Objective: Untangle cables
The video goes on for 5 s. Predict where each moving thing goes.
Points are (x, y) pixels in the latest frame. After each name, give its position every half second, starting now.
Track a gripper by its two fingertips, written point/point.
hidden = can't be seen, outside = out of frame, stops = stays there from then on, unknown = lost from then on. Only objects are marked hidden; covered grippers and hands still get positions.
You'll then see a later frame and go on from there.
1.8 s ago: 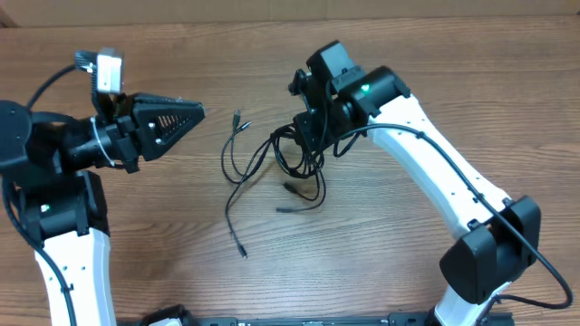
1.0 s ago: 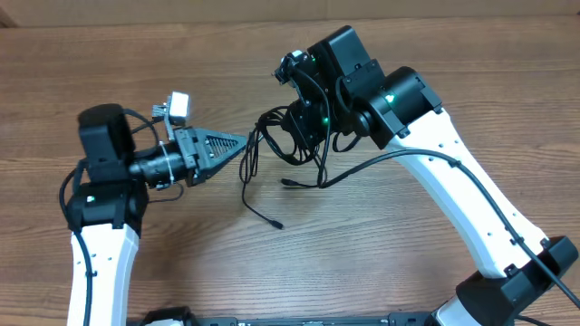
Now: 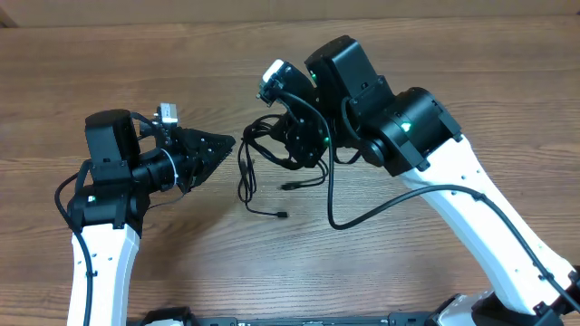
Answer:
tangled black cables: (273, 156) (279, 169) (286, 182) (287, 185) (287, 185) (287, 185) (287, 185) (287, 185) (287, 185) (283, 182) (283, 177)
robot's left gripper: (230, 146)/(232, 140) (232, 147)/(234, 136) (244, 152)/(249, 133) (250, 136)/(258, 124) (257, 139)/(262, 134) (259, 143)/(262, 139) (259, 143)/(262, 139) (259, 143)/(262, 138) (259, 144)/(262, 138) (259, 144)/(262, 137) (248, 139)/(251, 131)
robot's right gripper: (275, 133)/(275, 133) (278, 136)/(278, 136) (278, 138)/(281, 134) (283, 168)/(306, 146) (278, 152)/(306, 140) (299, 132)/(320, 141) (288, 136)/(306, 149) (278, 153)/(288, 160) (279, 153)/(290, 162) (281, 158)/(281, 158) (276, 147)/(276, 147)

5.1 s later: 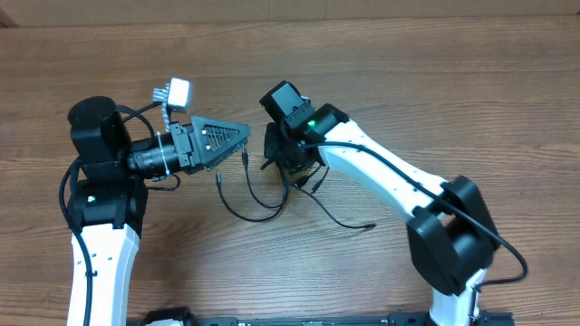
tangled black cables: (284, 176) (285, 173) (286, 175) (282, 166) (269, 171) (257, 176) (251, 170) (246, 161) (246, 162) (246, 157) (247, 156)
robot's left gripper: (244, 137)/(246, 129) (237, 132)/(240, 124) (237, 140)/(240, 128) (237, 163)/(241, 143) (235, 160)/(239, 144) (236, 154)/(236, 154) (236, 153)/(236, 152) (237, 142)/(237, 142) stops
robot's right gripper: (281, 149)/(281, 149) (274, 151)/(274, 151) (281, 165)/(281, 165) (276, 156)/(276, 156) (253, 176)/(253, 176) (264, 167)/(265, 167) (251, 192)/(268, 172) (255, 184)/(256, 183) (249, 183)/(252, 178) (262, 168)/(262, 168) (328, 113)/(328, 113)

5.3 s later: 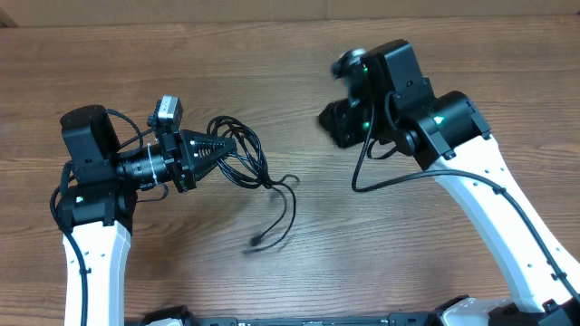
tangled black cables: (249, 166) (247, 162) (246, 161) (246, 161) (304, 142) (319, 141) (294, 150) (277, 159) (277, 162) (346, 140) (415, 118)
robot's left gripper: (234, 143)/(234, 143) (231, 139)/(231, 138) (232, 141)/(232, 141) (232, 141)/(232, 140) (235, 148)/(234, 145) (234, 145)/(233, 143) (240, 155)/(241, 146) (243, 151)/(244, 148) (244, 150)/(244, 150) (230, 146)/(230, 146) (206, 141)/(206, 141)
robot's right gripper: (313, 128)/(334, 119) (264, 176)/(278, 157) (251, 179)/(254, 174) (262, 163)/(262, 162) (330, 115)/(330, 115) (322, 123)/(322, 123) (286, 132)/(286, 132) (260, 159)/(261, 158) (284, 135)/(284, 135) (344, 106)/(344, 106) (442, 95)/(442, 95)

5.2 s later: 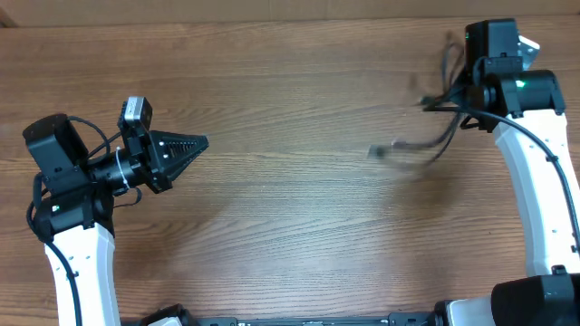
tangled black cables: (442, 109) (443, 100) (443, 91) (441, 84) (429, 83) (379, 71) (331, 87) (300, 126) (284, 137) (283, 132) (282, 128)
robot's left gripper: (205, 140)/(205, 140) (212, 143)/(211, 140) (256, 133)/(258, 133) (258, 123)/(260, 120) (265, 124)/(268, 121) (266, 126)/(269, 124) (268, 132)/(270, 130) (250, 122)/(255, 119) (251, 133)/(257, 128) stops
robot's right gripper: (480, 95)/(480, 95) (442, 76)/(478, 89) (419, 79)/(458, 89) (451, 76)/(481, 95) (431, 95)/(432, 95) (378, 74)/(378, 74) (355, 80)/(355, 80) (314, 145)/(314, 145) (298, 141)/(298, 141) (313, 128)/(313, 128) (291, 137)/(291, 137)

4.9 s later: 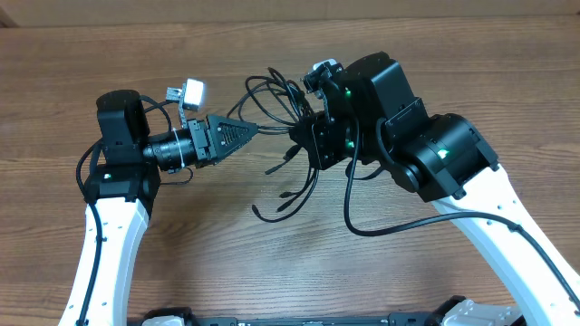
tangled black cables: (282, 129) (284, 124) (299, 109) (433, 79) (376, 130) (321, 176) (308, 169) (313, 156) (297, 159) (292, 162) (275, 179)
robot's left gripper: (250, 135)/(256, 129) (252, 134)/(252, 134) (238, 131)/(238, 131) (212, 129)/(212, 129) (213, 133)/(212, 131) (246, 147)/(246, 138) (262, 154)/(263, 143) (263, 153)/(264, 143) (262, 149)/(263, 143) stops
robot's right gripper: (295, 134)/(295, 134) (302, 138)/(303, 138) (371, 112)/(371, 112) (465, 95)/(465, 95) (397, 120)/(397, 120) (336, 165)/(336, 165) (320, 148)/(320, 148) (332, 135)/(332, 135) (311, 134)/(311, 134) (306, 148)/(306, 148) (317, 156)/(345, 131)

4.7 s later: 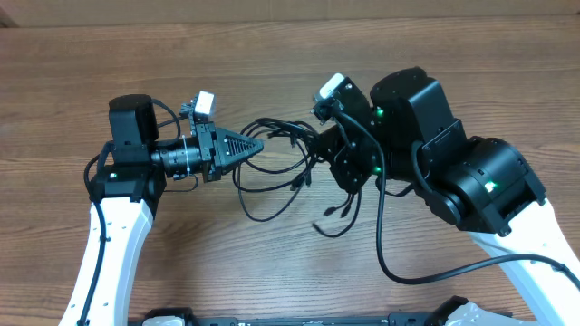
tangled black cables: (291, 163) (268, 172) (264, 165) (272, 174) (267, 174) (267, 166) (311, 161) (405, 162) (399, 169) (314, 177) (337, 179)
robot's left gripper: (262, 144)/(262, 144) (264, 141)/(264, 141) (278, 138)/(278, 138) (277, 145)/(277, 145) (277, 145)/(277, 145) (276, 142)/(276, 142) (252, 125)/(252, 125) (235, 113)/(235, 113) (232, 112)/(231, 113) (236, 116)/(235, 117) (263, 146)/(262, 147)
robot's right gripper: (315, 144)/(316, 144) (320, 152)/(350, 126) (310, 133)/(345, 109) (306, 126)/(341, 116) (289, 159)/(321, 154) (282, 167)/(282, 167) (331, 145)/(331, 145) (436, 121)/(436, 121) (376, 117)/(376, 117) (353, 132)/(353, 132) (340, 135)/(340, 135)

